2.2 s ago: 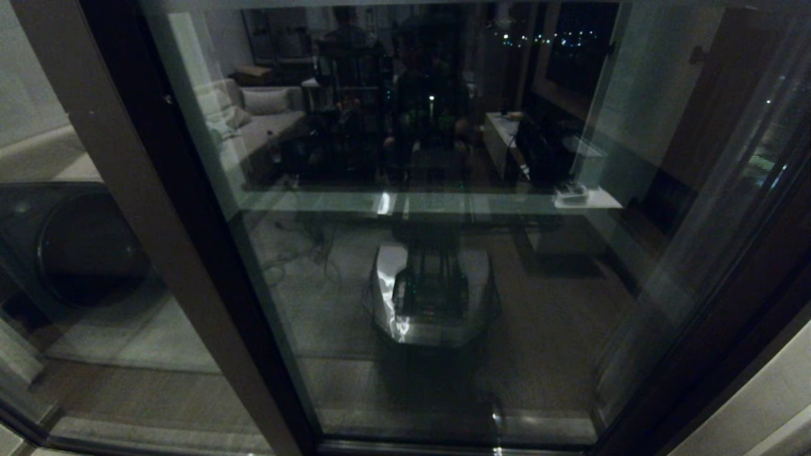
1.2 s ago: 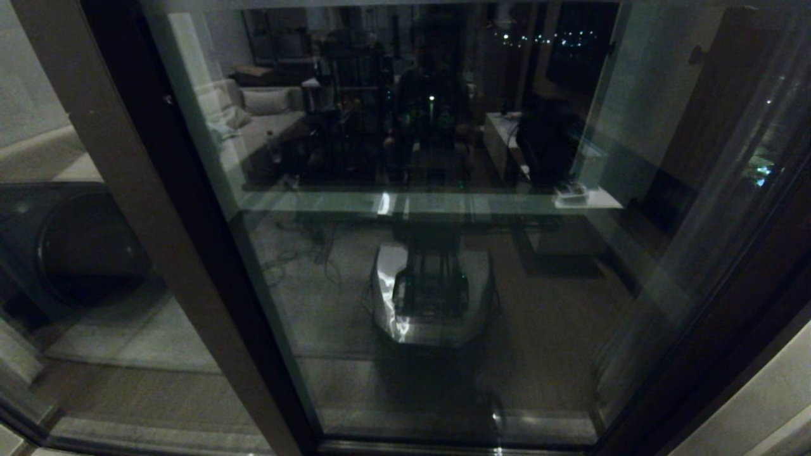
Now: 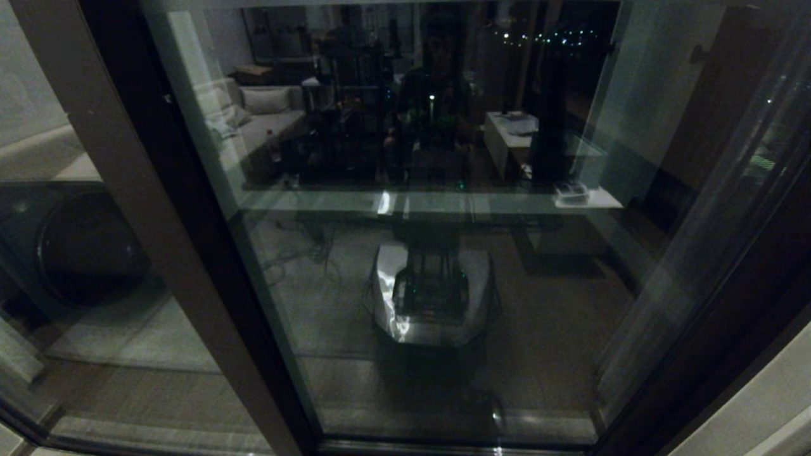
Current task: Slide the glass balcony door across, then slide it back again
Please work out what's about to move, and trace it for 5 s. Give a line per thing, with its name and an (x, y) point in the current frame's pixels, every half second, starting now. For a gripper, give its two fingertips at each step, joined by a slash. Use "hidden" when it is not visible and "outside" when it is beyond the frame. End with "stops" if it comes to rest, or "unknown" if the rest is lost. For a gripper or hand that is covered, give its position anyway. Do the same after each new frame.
robot's right gripper: outside outside outside outside outside outside outside outside outside outside (802, 148)/(804, 148)

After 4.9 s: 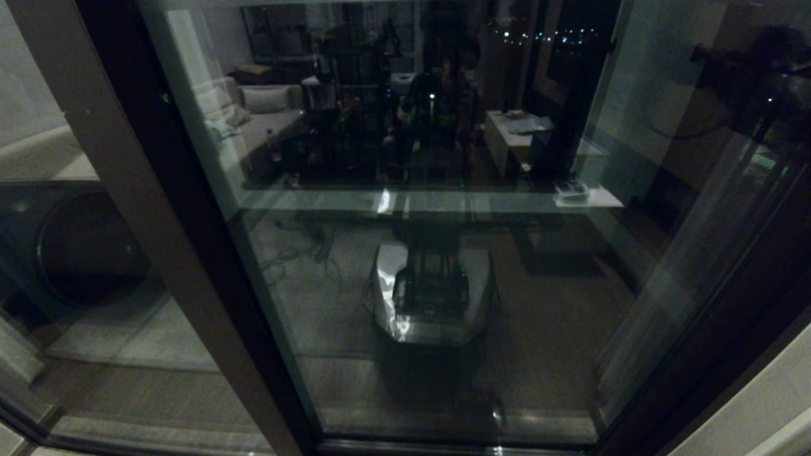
sliding glass door: (474, 218) (474, 218) (474, 218) (472, 218) (468, 218) (453, 218) (444, 218) stops
robot's right gripper: (803, 147)/(805, 148) (795, 153)/(797, 153) (789, 152)/(791, 152) (778, 153)/(780, 153) (772, 155)/(774, 155) (765, 154)/(767, 154) (751, 156)/(752, 157) (758, 150)/(759, 151) outside outside outside

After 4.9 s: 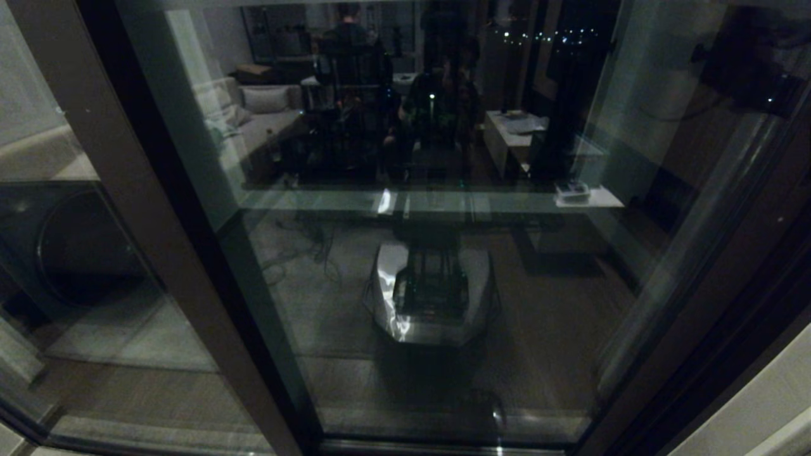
sliding glass door: (444, 218) (443, 218) (442, 218) (439, 218) (434, 218) (421, 218) (404, 218) (389, 218) (366, 218) (335, 218) (314, 218)
robot's right gripper: outside outside (803, 136)/(805, 136) (787, 138)/(789, 138) (775, 140)/(777, 140) (764, 141)/(766, 141) (745, 145)/(747, 146) (719, 148)/(721, 148) (684, 153)/(686, 153) (655, 154)/(656, 155) (618, 158)/(620, 158)

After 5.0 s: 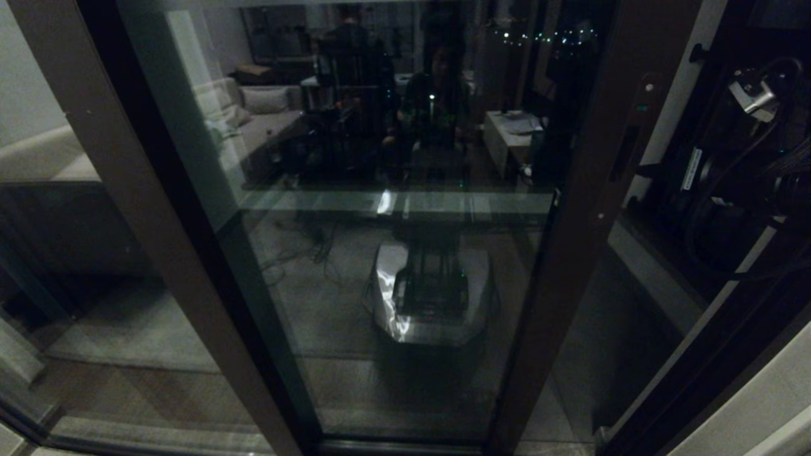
sliding glass door: (314, 218) (308, 218) (308, 218) (308, 218) (308, 218) (306, 218) (299, 218) (284, 218) (270, 218) (259, 218) (249, 218)
robot's right gripper: (618, 158)/(620, 158) (610, 158)/(611, 158) (659, 150)/(661, 150) (705, 70)/(708, 70) (631, 106)/(633, 106) (591, 108)/(594, 108) (574, 110)/(576, 110) (561, 111)/(563, 111) (535, 113)/(537, 113) (510, 114)/(512, 114) (486, 120)/(488, 121)

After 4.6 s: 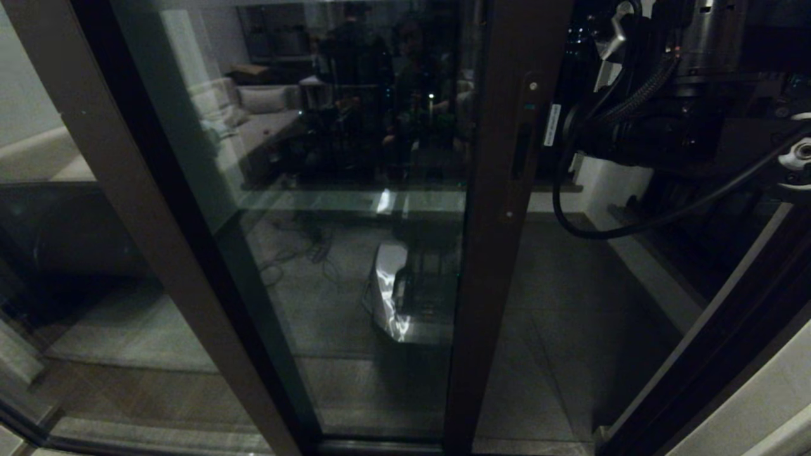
sliding glass door: (257, 218) (247, 218) (237, 218) (229, 218) stops
robot's left gripper: outside outside outside outside outside outside outside outside outside outside outside/(1, 240)
robot's right gripper: (504, 115)/(506, 115) (482, 123)/(484, 123) (471, 125)/(473, 125) (557, 133)/(559, 133) outside outside outside outside outside outside outside

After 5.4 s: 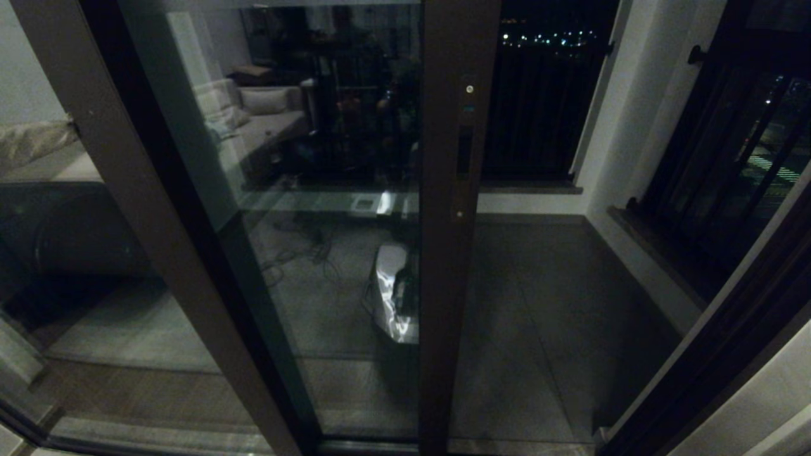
sliding glass door: (229, 218) (229, 218) (229, 218) (229, 218) (229, 218) (229, 218) (229, 218) (222, 218) (216, 218) (207, 218) (201, 218)
robot's left gripper: (83, 104)/(85, 104) (263, 47)/(266, 47) (366, 83)/(369, 84) (465, 81)/(469, 81) (557, 90)/(561, 90) (530, 146)/(533, 146) (495, 147)/(497, 147) (481, 142)/(483, 143) (470, 142)/(472, 142) (459, 140)/(461, 141) (436, 137)/(438, 137)

